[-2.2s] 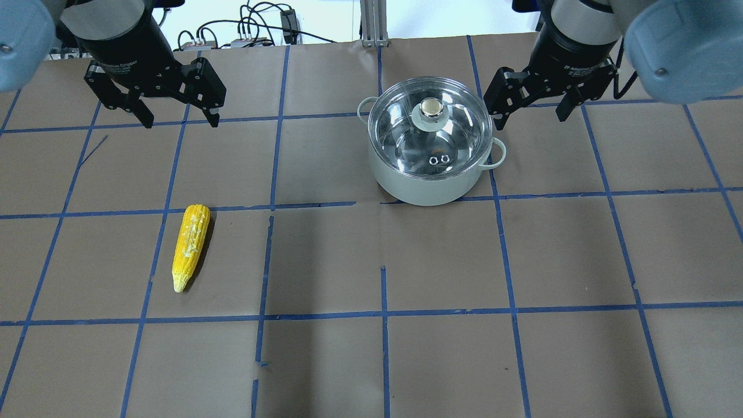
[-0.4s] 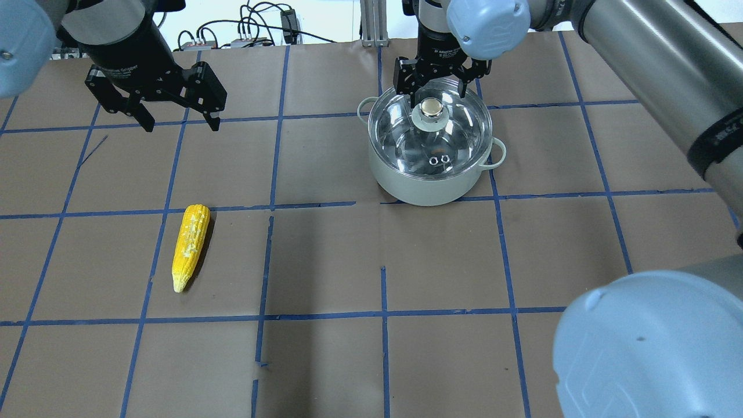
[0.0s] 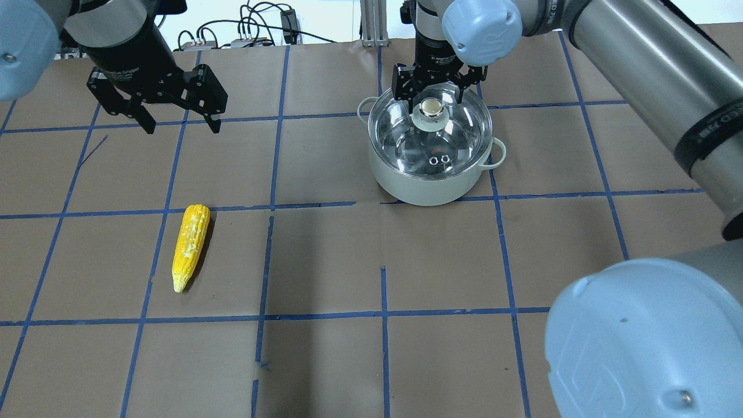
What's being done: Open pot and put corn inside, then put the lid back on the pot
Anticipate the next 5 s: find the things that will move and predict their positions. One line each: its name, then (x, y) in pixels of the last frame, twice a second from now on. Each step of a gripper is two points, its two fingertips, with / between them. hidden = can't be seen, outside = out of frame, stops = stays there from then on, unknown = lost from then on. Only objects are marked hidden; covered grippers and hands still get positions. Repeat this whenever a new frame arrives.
glass pot lid: (430, 127) (430, 127) (433, 127) (480, 133) (526, 139) (550, 145) (552, 147) stops
yellow corn cob: (190, 246) (190, 246) (190, 246) (190, 246) (190, 246) (190, 246) (190, 246) (190, 246) (186, 248) (188, 240) (220, 212)
robot's left gripper: (155, 129)/(215, 128) (156, 129)/(216, 128) (156, 128)/(216, 127) (156, 129)/(216, 128) (164, 158)/(221, 157) (153, 182)/(204, 183) (173, 205)/(215, 210) (170, 219)/(208, 225) (178, 229)/(202, 233) (185, 224)/(198, 225) (214, 193)/(229, 193)
robot's right gripper: (412, 110)/(456, 102) (412, 114)/(452, 107) (418, 114)/(442, 109) (437, 103)/(463, 99) (511, 105)/(541, 100) (541, 130)/(571, 125) stops

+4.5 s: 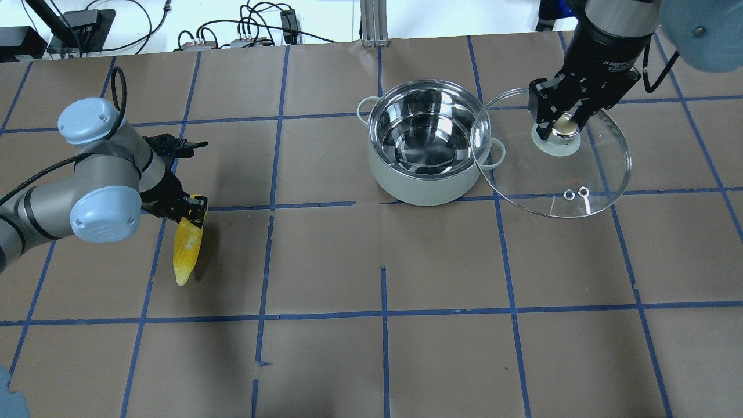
glass pot lid: (550, 152) (552, 151) (575, 151) (600, 151) (618, 156) (621, 158) (612, 156) (566, 148) (484, 131) (434, 126) (428, 130)
yellow corn cob: (188, 239) (222, 210) (297, 169) (376, 126) (406, 129) (419, 134) (414, 140) stops
robot's left gripper: (186, 222)/(200, 223) (217, 189)/(232, 189) (290, 132)/(306, 131) (366, 105)/(382, 103) (396, 108)/(411, 106) (407, 115)/(424, 113) (385, 112)/(429, 108) (310, 100)/(358, 101) (210, 113)/(264, 115) (168, 122)/(227, 122) (158, 123)/(217, 122)
robot's right gripper: (542, 136)/(571, 130) (543, 136)/(571, 130) (556, 133)/(585, 128) (589, 135)/(620, 130) (610, 140)/(641, 136) (612, 140)/(643, 136) (610, 139)/(641, 136) (553, 131)/(583, 127) (454, 114)/(479, 107) (418, 109)/(442, 100) (416, 117)/(439, 109)

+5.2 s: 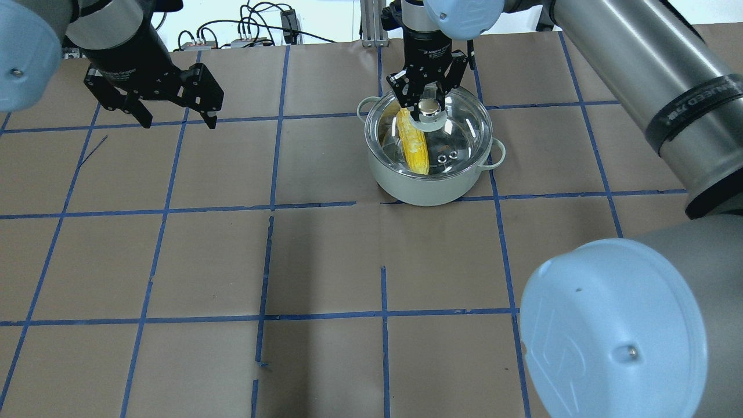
robot's right gripper: (416, 118)/(439, 110) (416, 118)/(438, 109) (414, 116)/(437, 108) (410, 114)/(443, 102) (410, 112)/(453, 97) (421, 111)/(464, 96) (426, 109)/(468, 94) (402, 119)/(445, 106) (419, 114)/(462, 100) (423, 112)/(466, 98) (438, 110)/(485, 96)

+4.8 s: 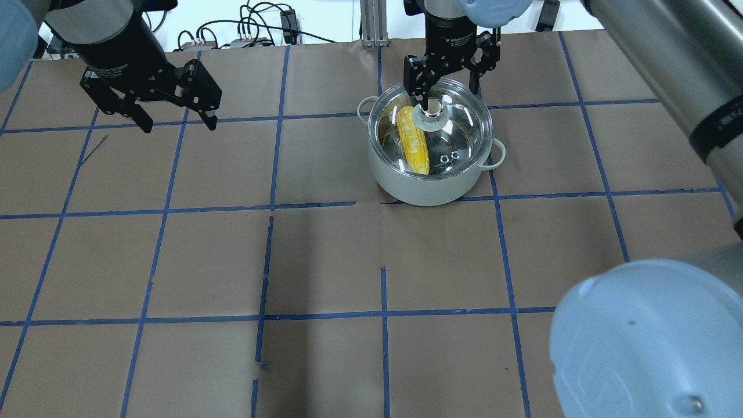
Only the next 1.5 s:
robot's right gripper: (427, 108)/(472, 94) (471, 114)/(525, 101) (517, 132)/(574, 123) (517, 137)/(573, 128)

